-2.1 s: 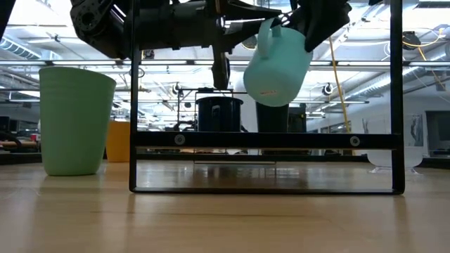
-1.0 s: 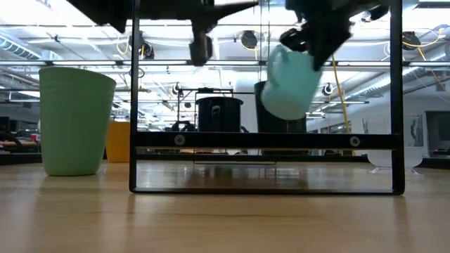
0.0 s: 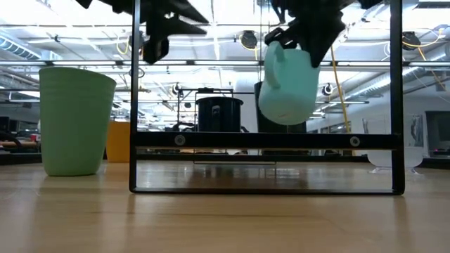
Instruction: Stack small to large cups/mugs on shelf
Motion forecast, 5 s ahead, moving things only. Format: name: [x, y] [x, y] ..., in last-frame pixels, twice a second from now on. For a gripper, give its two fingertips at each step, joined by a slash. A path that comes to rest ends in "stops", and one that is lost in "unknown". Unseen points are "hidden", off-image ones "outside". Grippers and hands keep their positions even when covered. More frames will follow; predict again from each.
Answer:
mint green mug: [288, 85] [285, 95] [282, 104] [278, 104] [276, 105] [274, 105] [276, 105] [278, 109] stops
robot's left gripper: [207, 31]/[208, 22] [197, 26]/[198, 18] [185, 20]/[186, 11] [172, 19]/[172, 12] [171, 18]/[172, 11] [170, 21]/[170, 13] [170, 21]/[170, 13] [170, 21]/[170, 13] [166, 28]/[166, 20] [155, 25]/[155, 16] [153, 9]/[154, 1]
robot's right gripper: [313, 65]/[313, 65] [308, 78]/[308, 78] [305, 85]/[305, 85] [302, 84]/[302, 84] [302, 85]/[302, 85] [297, 89]/[297, 89] [301, 88]/[299, 89] [301, 86]/[295, 89] [306, 69]/[293, 75] [332, 33]/[320, 41] [319, 18]/[312, 29]

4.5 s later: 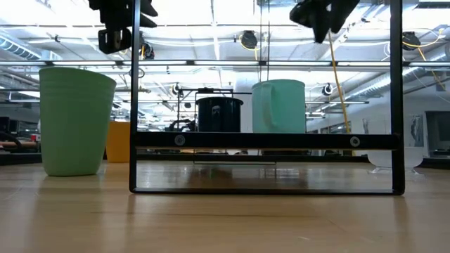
robot's left gripper: [155, 25]/[155, 16] [153, 9]/[154, 1] [130, 5]/outside [98, 34]/[99, 28] [86, 44]/[88, 38] [78, 36]/[80, 32] [87, 44]/[89, 39] [78, 50]/[79, 46] [77, 61]/[78, 57] [77, 77]/[77, 75] [68, 95]/[68, 93]
robot's right gripper: [332, 33]/[320, 41] [319, 18]/[312, 29] outside/[290, 5] outside/[287, 0] [296, 12]/[294, 24] [295, 15]/[292, 27] [298, 2]/[296, 15] [298, 1]/[296, 14] [298, 0]/[295, 13] outside/[296, 10] outside/[296, 10]

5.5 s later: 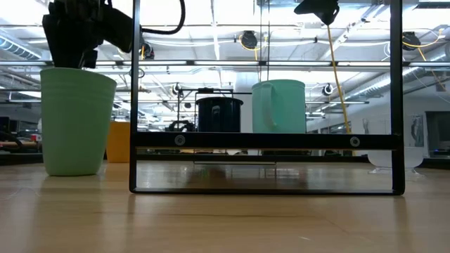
tall green cup: [77, 119] [77, 119] [77, 119] [74, 119] [72, 119] [83, 72] [144, 18] [167, 12] [182, 24] [187, 27] [189, 26]
robot's left gripper: [69, 90]/[69, 90] [87, 62]/[89, 54] [85, 72]/[87, 64] [76, 88]/[78, 80] [79, 97]/[79, 96] [80, 72]/[80, 71] outside outside [173, 18]/[173, 18] [184, 19]/[184, 19] [183, 19]/[183, 19]
robot's right gripper: outside/[296, 10] outside/[295, 8] outside/[293, 3] outside/[294, 4] outside/[293, 4] outside/[293, 3] outside/[292, 3] outside outside outside outside

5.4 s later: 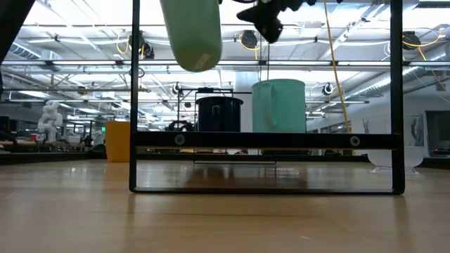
tall green cup: [191, 25] [187, 23] [184, 21] [193, 18] [201, 15] [207, 9] [209, 5] [207, 5] [202, 1] [204, 0] [203, 16]
robot's left gripper: [185, 20]/[185, 20] [179, 17]/[179, 17] [180, 16]/[180, 16] [176, 16]/[176, 16] [186, 6]/[186, 6] [192, 4]/[192, 4] [196, 2]/[196, 2] [198, 8]/[198, 6] [198, 4]/[198, 1] [195, 4]/[195, 0] outside
robot's right gripper: outside/[242, 13] outside/[227, 12] [226, 4]/[230, 46] outside/[222, 19] outside/[220, 19] outside/[211, 6] outside/[206, 5] outside/[207, 0] outside outside outside/[208, 11]

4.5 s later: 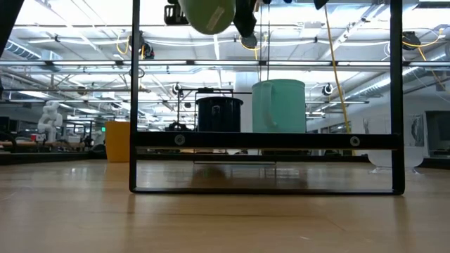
tall green cup: [204, 0] [203, 16] [202, 31] [201, 47] [199, 63] [198, 67] [208, 80] [205, 90] [203, 94] stops
robot's left gripper: [195, 4]/[195, 0] outside outside outside outside outside stops
robot's right gripper: outside outside/[208, 11] outside/[209, 22] [209, 18]/[217, 39] [203, 30]/[212, 51] [200, 45]/[211, 62] [210, 57]/[222, 74] [208, 64]/[220, 81] [204, 71]/[216, 88] [203, 69]/[215, 85] [204, 72]/[217, 89]

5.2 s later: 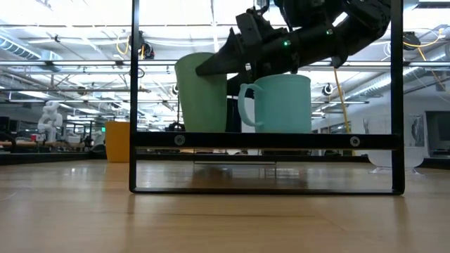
tall green cup: [202, 93] [203, 94] [203, 94] [200, 81] [200, 77] [201, 80] [203, 83] [203, 83] [206, 84] [207, 85] [207, 89]
robot's right gripper: [204, 71]/[217, 89] [203, 67]/[216, 86] [204, 71]/[219, 93] [203, 60]/[217, 83] [200, 45]/[213, 73] [201, 49]/[214, 76] [205, 67]/[220, 90] [203, 58]/[219, 80] [205, 65]/[222, 81] stops

